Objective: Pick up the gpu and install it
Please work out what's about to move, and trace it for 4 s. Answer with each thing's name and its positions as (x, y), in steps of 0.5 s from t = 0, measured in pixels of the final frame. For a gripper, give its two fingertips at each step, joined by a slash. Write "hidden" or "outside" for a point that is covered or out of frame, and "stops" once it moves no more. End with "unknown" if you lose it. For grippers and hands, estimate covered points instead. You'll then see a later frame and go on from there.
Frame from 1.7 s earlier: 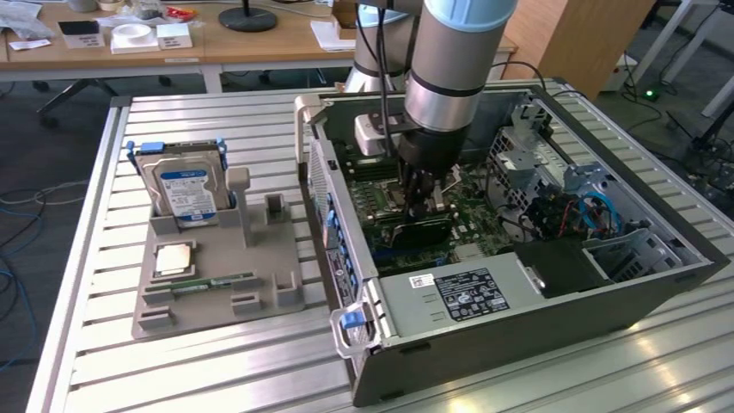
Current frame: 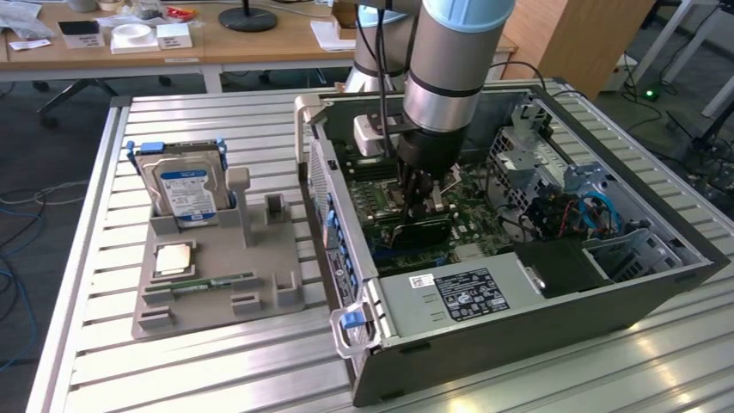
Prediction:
gripper: (408, 222)/(408, 222) (408, 222)/(408, 222) (408, 222)/(408, 222) (408, 222)/(408, 222) (409, 219)/(409, 219) (411, 215)/(411, 216) (413, 212)/(413, 212) (415, 206)/(415, 206) (417, 199)/(417, 199)

